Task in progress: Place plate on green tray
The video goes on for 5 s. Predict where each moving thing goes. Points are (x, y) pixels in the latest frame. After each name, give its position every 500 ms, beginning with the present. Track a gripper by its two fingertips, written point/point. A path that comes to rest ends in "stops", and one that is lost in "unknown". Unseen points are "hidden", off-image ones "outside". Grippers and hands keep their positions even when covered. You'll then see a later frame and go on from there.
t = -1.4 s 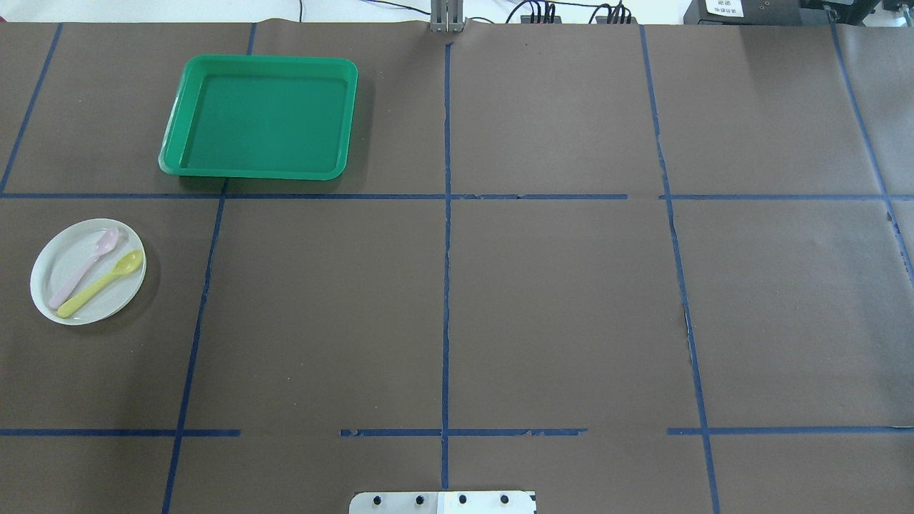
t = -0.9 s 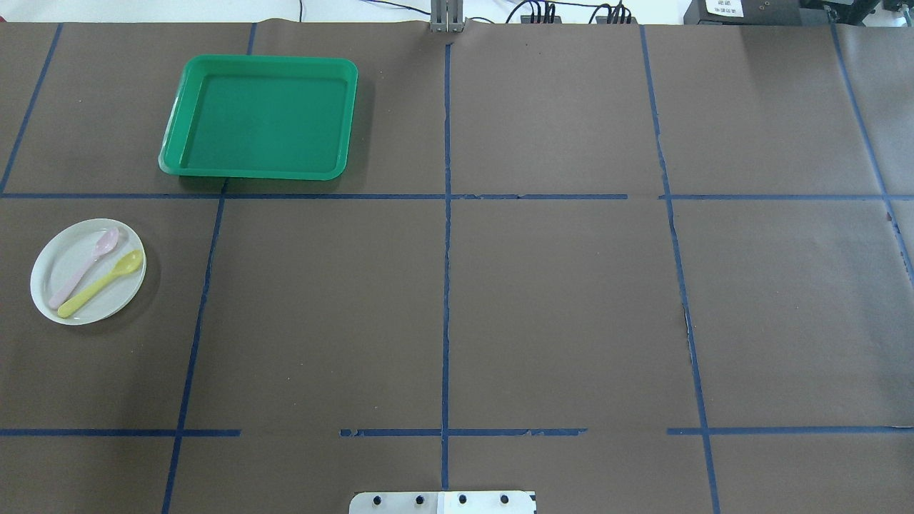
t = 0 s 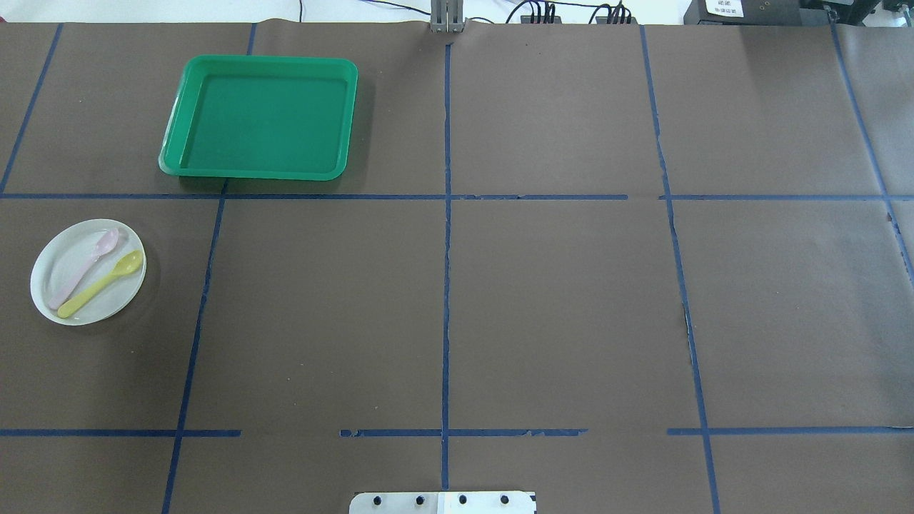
white plate: (89, 271) (89, 271) (89, 271) (104, 272) (121, 273) (152, 257) (218, 178) (252, 127) (260, 113) stops
pink plastic spoon: (87, 266) (87, 266) (87, 266) (102, 267) (118, 268) (148, 252) (212, 176) (245, 127) (252, 113) (256, 110) (259, 110)
yellow plastic spoon: (103, 283) (103, 283) (103, 283) (119, 283) (137, 283) (169, 264) (236, 181) (270, 127) (277, 112) stops
robot's left gripper: outside (13, 235)/(55, 242) (32, 243)/(60, 248) (53, 254)/(58, 255) (63, 264)/(64, 265) (101, 251)/(102, 251) (177, 176)/(178, 175) (208, 138)/(209, 137) (215, 128)/(217, 126) (194, 133)/(228, 116) (134, 147)/(176, 131)

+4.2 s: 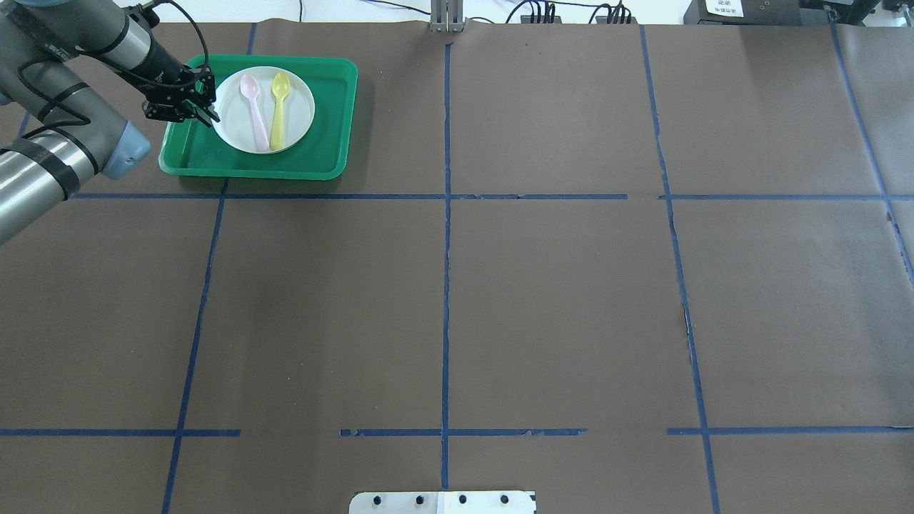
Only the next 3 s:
robot's left gripper: (213, 128)/(225, 121) (175, 141)/(215, 122) (91, 142)/(134, 132) outside outside outside outside

